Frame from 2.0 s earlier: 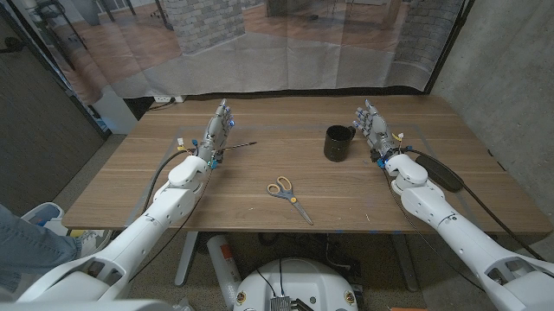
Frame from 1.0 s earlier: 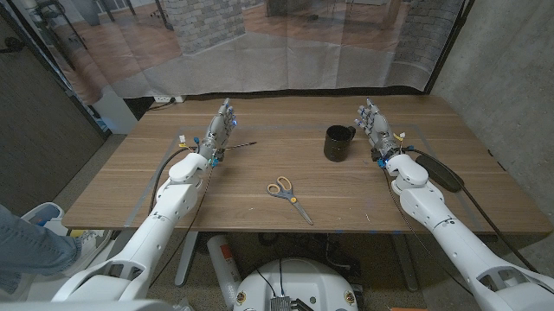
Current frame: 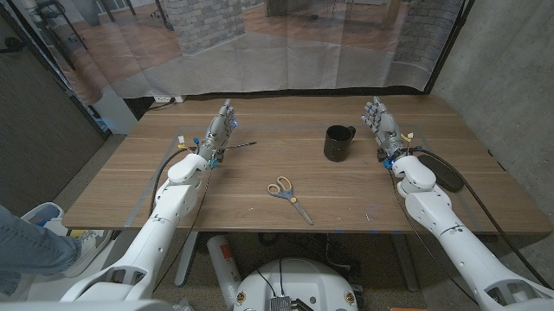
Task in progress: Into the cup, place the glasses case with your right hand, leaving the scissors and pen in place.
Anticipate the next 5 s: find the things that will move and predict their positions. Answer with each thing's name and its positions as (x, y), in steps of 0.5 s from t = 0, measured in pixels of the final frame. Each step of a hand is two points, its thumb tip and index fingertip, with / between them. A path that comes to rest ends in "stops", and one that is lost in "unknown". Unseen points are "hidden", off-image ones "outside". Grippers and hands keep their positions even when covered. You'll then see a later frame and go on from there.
left robot hand: (224, 107)/(229, 99) (225, 108)/(230, 99) (227, 108)/(231, 99) (228, 108)/(233, 99) (229, 108)/(234, 99) (231, 108)/(236, 99) (232, 107)/(238, 99) stops
right robot hand: (380, 105)/(376, 97) (385, 105)/(380, 97) (389, 105)/(384, 96) (393, 105)/(388, 97) (397, 106)/(392, 97) (403, 108)/(398, 99) (408, 109)/(403, 101) (414, 110)/(409, 102) (419, 112)/(414, 103) (423, 113)/(419, 105) (427, 115)/(423, 106)

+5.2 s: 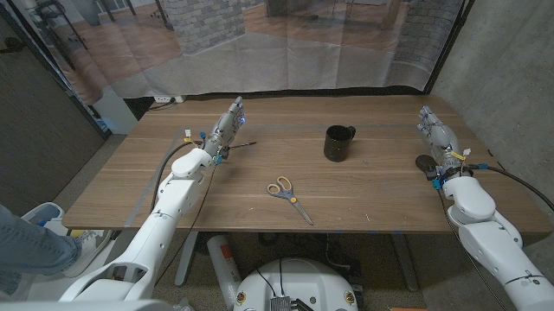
left robot hand: (235, 105)/(240, 97) (236, 105)/(242, 97) (239, 105)/(245, 97) (240, 103)/(246, 96) (241, 103)/(247, 96) (242, 103)/(248, 96) (241, 103)/(248, 96) (234, 104)/(241, 97) (223, 106)/(230, 99) (217, 106)/(224, 99) (218, 106)/(225, 99)
right robot hand: (428, 115)/(425, 106) (433, 118)/(430, 109) (436, 121)/(434, 113) (438, 125)/(434, 117) (437, 126)/(437, 120) (435, 126)/(442, 124) (433, 128)/(445, 127) (431, 131)/(445, 128) (428, 134)/(445, 130) (425, 136)/(443, 131) (423, 139)/(444, 133)

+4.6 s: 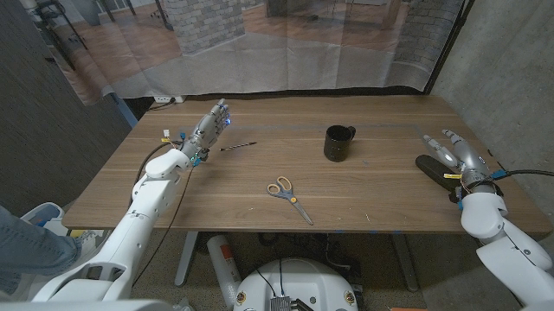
right robot hand: (424, 136)/(442, 131) (423, 140)/(444, 134) (422, 144)/(445, 137) (422, 149)/(445, 140) (421, 154)/(445, 142) (421, 157)/(446, 146) (420, 161)/(446, 149) (420, 164)/(446, 152) (419, 166)/(446, 154) (419, 168)/(446, 156) (420, 170)/(444, 159)

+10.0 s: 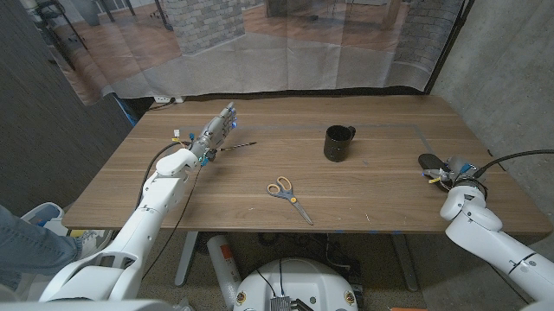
black glasses case: (439, 173) (438, 172) (435, 163) (431, 154) (426, 146) (420, 140) (413, 134) (405, 128) (395, 123) (388, 121) (382, 119)
right robot hand: (422, 172)/(447, 162) (421, 172)/(446, 161) (422, 165)/(442, 154) (417, 156)/(438, 144) (412, 151)/(433, 137) (407, 146)/(427, 131) (400, 141)/(419, 125) (392, 136)/(409, 118) (382, 132)/(398, 113) (376, 131)/(390, 110) (370, 130)/(383, 108)

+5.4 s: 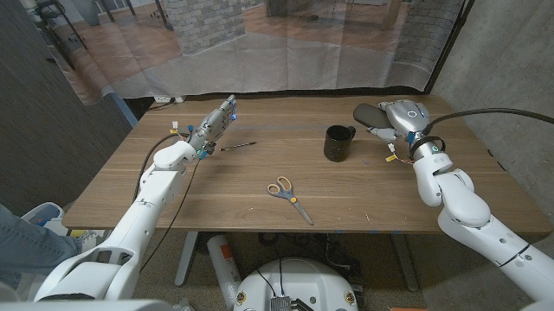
black glasses case: (378, 118) (370, 117) (362, 117) (356, 120) (353, 124) (353, 127) (351, 129) (348, 129) (344, 129) (338, 130) (333, 130)
left robot hand: (225, 103)/(233, 96) (229, 104)/(236, 96) (238, 106)/(245, 98) (248, 107)/(255, 99) (255, 107)/(262, 99) (263, 111)/(271, 104) stops
right robot hand: (367, 130)/(378, 106) (359, 128)/(368, 105) (353, 128)/(358, 104) (349, 132)/(352, 107) (347, 136)/(347, 111) (350, 139)/(348, 114) (350, 142)/(346, 117) (348, 142)/(342, 118) (346, 141)/(338, 118) (344, 140)/(332, 121) (341, 137)/(325, 119)

